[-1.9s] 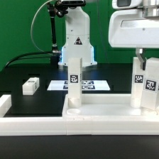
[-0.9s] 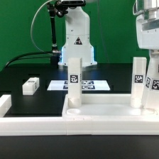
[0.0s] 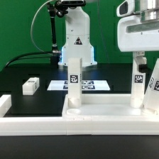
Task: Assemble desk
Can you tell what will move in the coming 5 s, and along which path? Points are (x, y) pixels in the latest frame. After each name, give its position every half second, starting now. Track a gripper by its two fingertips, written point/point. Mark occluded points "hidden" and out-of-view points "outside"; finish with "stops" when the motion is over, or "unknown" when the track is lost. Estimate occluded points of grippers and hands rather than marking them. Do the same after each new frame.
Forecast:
white table leg: (155, 86) (155, 86) (155, 86) (153, 85) (150, 85) (148, 85) (150, 85) stops
gripper: (146, 72)/outside (150, 68)/outside (138, 76)/outside (146, 76)/outside (146, 76)/outside (143, 77)/(150, 78) (150, 76)/(153, 78) (149, 76)/(156, 79) (145, 72)/outside (132, 70)/outside (136, 71)/outside

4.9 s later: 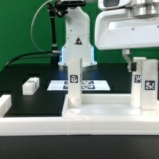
white table leg: (150, 85) (150, 86) (152, 89) (155, 93) (155, 93) (155, 93) (155, 93) (155, 94) (155, 94) (154, 93) (153, 91)
gripper: (135, 71)/outside (140, 71)/(154, 71) (147, 72)/(152, 73) (151, 74)/(154, 75) (150, 62)/outside (149, 63)/outside outside (154, 66)/outside (156, 70)/outside outside outside

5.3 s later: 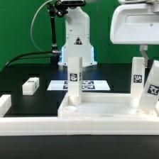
gripper: (152, 67)/outside (150, 68)/outside (155, 68)/outside outside (154, 71)/outside (145, 74)/outside (135, 76)/outside (143, 76)/(158, 75) (144, 75)/(156, 76) (149, 75)/(154, 77) (139, 76)/outside

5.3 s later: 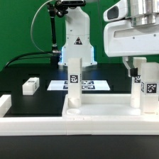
gripper: (137, 76)/outside (135, 76)/outside (143, 75)/(158, 75) (144, 74)/(154, 75) (144, 74)/(153, 77) (145, 76)/outside (137, 77)/outside (141, 78)/outside (143, 77)/(156, 78) (147, 76)/(150, 79) (141, 75)/outside

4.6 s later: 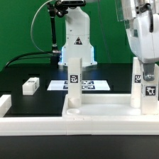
white desk top: (112, 107) (112, 107) (112, 107) (112, 107) (112, 107) (111, 106) (110, 104) (110, 105) (111, 106) stops
gripper: (147, 76)/(150, 79) (140, 76)/outside (136, 78)/outside (142, 77)/outside (142, 76)/(155, 77) (143, 75)/(148, 77) (145, 74)/(145, 77) (148, 74)/(144, 77) (129, 59)/(125, 61) (126, 57)/(122, 59) (108, 55)/(106, 55)

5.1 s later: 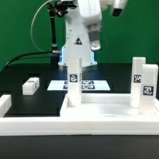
gripper: (98, 52)/(98, 51) (81, 49)/(90, 45) (54, 51)/(72, 46) (21, 59)/(44, 55) (19, 65)/(43, 63) (17, 78)/(40, 76) (16, 81)/(37, 78) (13, 82)/(35, 79) (17, 87)/(37, 86) (20, 87)/(35, 87) (23, 87)/(32, 87)

